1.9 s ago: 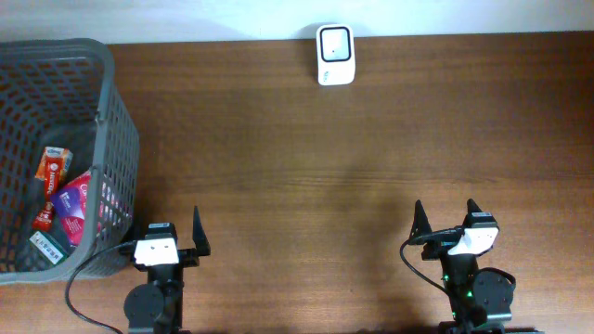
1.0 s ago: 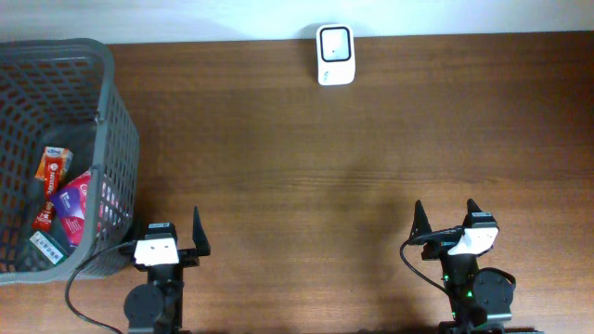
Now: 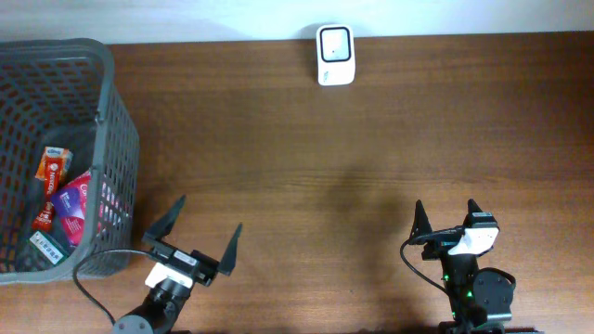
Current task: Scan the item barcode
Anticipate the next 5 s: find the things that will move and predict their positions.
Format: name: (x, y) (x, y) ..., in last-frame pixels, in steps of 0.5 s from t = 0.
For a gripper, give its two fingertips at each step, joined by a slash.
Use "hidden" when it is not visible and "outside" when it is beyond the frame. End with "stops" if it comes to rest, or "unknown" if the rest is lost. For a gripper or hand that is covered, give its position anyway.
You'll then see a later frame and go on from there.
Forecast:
pink and purple Carefree pack: (82, 206) (82, 206) (82, 206) (82, 206) (82, 206) (79, 201) (65, 174) (51, 147) (123, 148) (253, 168) (305, 176)
robot's left gripper: (184, 196)/(236, 221) (151, 155)/(213, 182) outside/(34, 82) outside/(6, 108) outside/(14, 118) (53, 185)/(87, 147) (78, 210)/(107, 178) (68, 168)/(68, 168) (30, 57)/(30, 57) (302, 142)/(302, 142) (192, 65)/(246, 53)

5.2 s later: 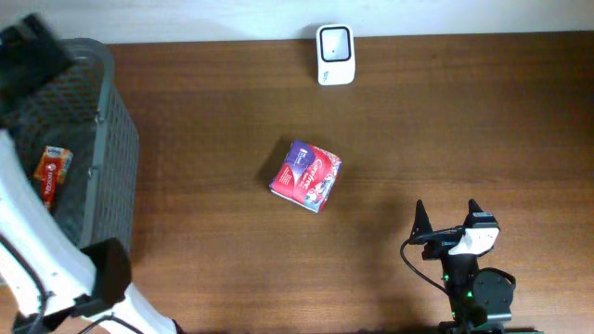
red Nescafe stick sachet: (46, 194) (46, 194) hidden hidden hidden (353, 159) (369, 175) (380, 186) stops
robot's left gripper: outside/(43, 47) (25, 162)/(68, 136) (46, 196)/(82, 184) (35, 188)/(67, 176) (52, 137)/(52, 137) (287, 91)/(287, 91) (357, 150)/(372, 157) (19, 96)/(65, 73) (37, 149)/(73, 140) (35, 161)/(66, 155) (61, 160)/(65, 160)

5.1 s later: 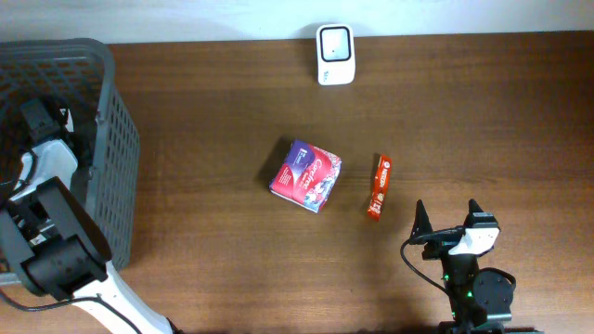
small orange packet: hidden (82, 56) (206, 115) (361, 189) stops
small green and white box: (48, 248) hidden hidden (48, 248) (48, 248) hidden hidden hidden (36, 179) (211, 176) (340, 177)
robot's left gripper: (63, 161)/(63, 161) (24, 75)/(24, 75) (356, 143)/(356, 143) (352, 149)/(371, 155) (3, 125)/(64, 93) (19, 214)/(54, 176) (27, 261)/(56, 223) (43, 247)/(57, 229) (18, 176)/(23, 167) (247, 74)/(256, 71) (343, 163)/(357, 166)

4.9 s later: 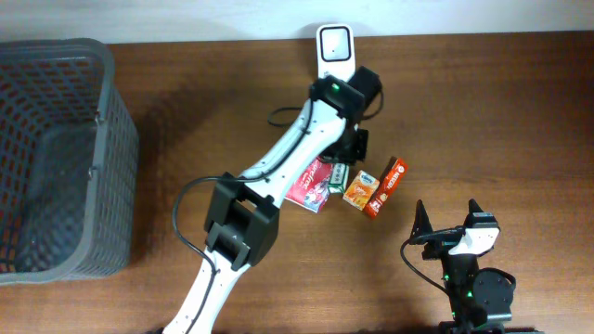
red Nescafe stick sachet: (386, 187) (386, 187) (386, 187) (386, 187) (386, 187) (387, 188) (381, 189) (331, 167) (379, 142) (384, 145) (389, 146)
robot's left gripper: (341, 161)/(348, 162) (281, 95)/(331, 95) (224, 154)/(278, 159) (203, 163)/(250, 153) stops
robot's right gripper: (421, 202)/(468, 201) (421, 202)/(468, 201) (421, 202)/(468, 201) (401, 221)/(430, 193) (373, 136)/(398, 137) (386, 170)/(407, 177) (399, 183)/(401, 184) (311, 142)/(311, 142) (402, 124)/(406, 134) (372, 146)/(372, 146) (396, 144)/(396, 144)

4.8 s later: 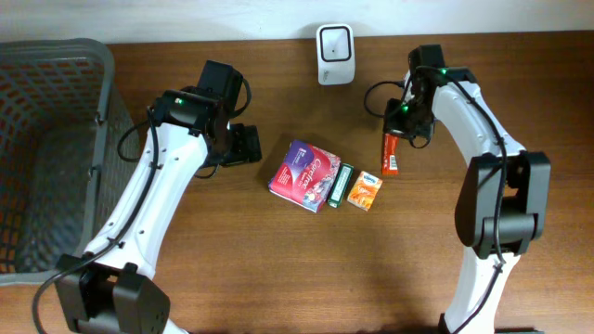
small orange packet: (365, 190) (365, 190) (365, 190) (365, 191) (363, 178) (365, 176) (375, 181) (364, 160) (353, 140) (348, 122) (348, 106)
robot's right gripper: (392, 134)/(392, 134) (396, 136)/(396, 137) (395, 154)/(395, 154) (356, 189)/(373, 190) (360, 144)/(360, 144) (350, 164)/(359, 166) (369, 175)/(380, 176) (344, 103)/(345, 103) (391, 116)/(399, 120) (354, 122)/(365, 122) (350, 135)/(351, 135)

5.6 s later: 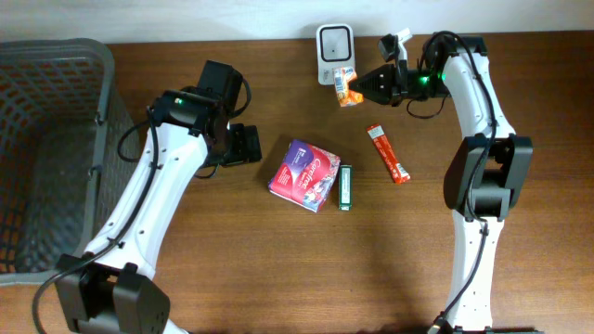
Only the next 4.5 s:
red Nescafe stick sachet: (388, 154) hidden hidden hidden hidden (388, 154) (383, 158) (377, 165) (408, 165) (444, 164)
small orange packet: (347, 86) (347, 72) (347, 48) (354, 30) (454, 93) (555, 156) (588, 177) stops
robot's right gripper: (350, 87)/(350, 87) (350, 82)/(350, 82) (341, 8)/(342, 8) (365, 36)/(366, 35) (591, 147)/outside (420, 94)/(447, 103) (385, 151)/(392, 153) (376, 155)/(399, 155) (412, 153)/(412, 153) (415, 178)/(422, 178)

